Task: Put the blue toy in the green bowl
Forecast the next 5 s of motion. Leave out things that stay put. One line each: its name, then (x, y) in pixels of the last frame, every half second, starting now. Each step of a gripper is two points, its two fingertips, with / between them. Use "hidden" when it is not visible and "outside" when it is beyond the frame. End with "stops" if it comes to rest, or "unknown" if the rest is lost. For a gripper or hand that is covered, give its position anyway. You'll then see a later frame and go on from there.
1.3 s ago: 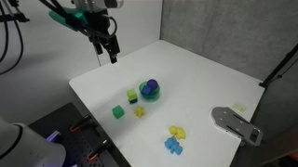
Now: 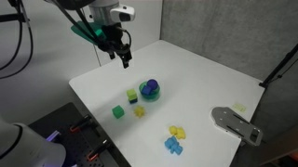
gripper: (125, 68)/(113, 60) (141, 87)/(131, 76) (152, 113)/(145, 99) (153, 123)/(147, 108) (160, 129)/(155, 113) (168, 142)/(166, 124) (170, 154)/(170, 137) (173, 155)/(172, 138) (173, 153)/(172, 137) (170, 152)/(170, 137) (171, 147)/(171, 139)

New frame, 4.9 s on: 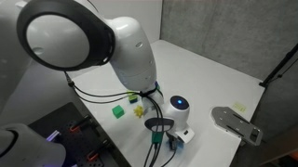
blue toy: (175, 144) (175, 134) (170, 112) (166, 100) (163, 93) (161, 88) (158, 88) (156, 89) stops
gripper: (171, 148)/(171, 139) (171, 138)/(171, 132) (165, 112)/(164, 108) (163, 107)/(161, 103) (162, 102)/(160, 98) (158, 92)/(156, 88) (155, 93)/(153, 90) (154, 91)/(151, 86) (155, 89)/(149, 81) (156, 78)/(149, 69) (155, 72)/(147, 63)

